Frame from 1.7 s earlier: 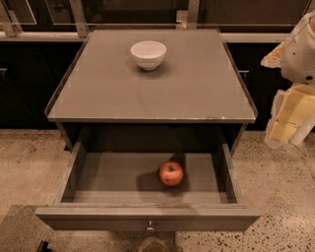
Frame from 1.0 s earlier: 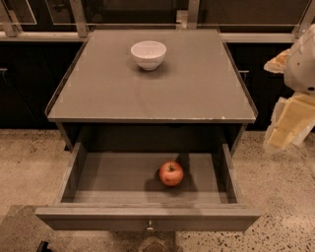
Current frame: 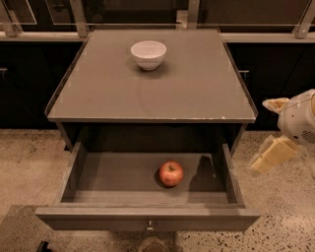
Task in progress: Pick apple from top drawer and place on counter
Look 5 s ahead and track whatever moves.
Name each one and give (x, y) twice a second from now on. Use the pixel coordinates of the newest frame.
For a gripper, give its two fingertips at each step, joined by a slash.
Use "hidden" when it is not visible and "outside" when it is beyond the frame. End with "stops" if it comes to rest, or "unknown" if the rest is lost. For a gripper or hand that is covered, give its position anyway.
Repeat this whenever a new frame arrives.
robot gripper: (252, 172)/(263, 103) (234, 182)/(251, 120) (214, 185)/(235, 130) (200, 185)/(222, 134) (200, 184)/(224, 135) (186, 184)/(209, 137) (175, 187)/(199, 140) (171, 189)/(194, 142) (168, 189)/(191, 144) (164, 191)/(188, 147) (160, 192)/(184, 150)

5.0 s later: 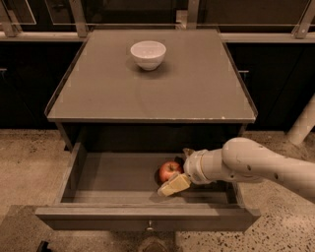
red apple: (171, 174) (170, 174) (169, 175) (171, 175) (178, 173) (185, 171) (186, 168) (179, 154) (170, 127) (165, 105) (160, 83)
robot gripper: (160, 192)/(184, 150) (160, 190)/(181, 155) (160, 187)/(177, 159) (161, 185)/(177, 161) (166, 185)/(182, 158) (171, 184)/(187, 155) (172, 182)/(188, 151) (167, 169)/(180, 136) (160, 144)/(170, 110) (157, 120)/(165, 89) (153, 97)/(160, 67)

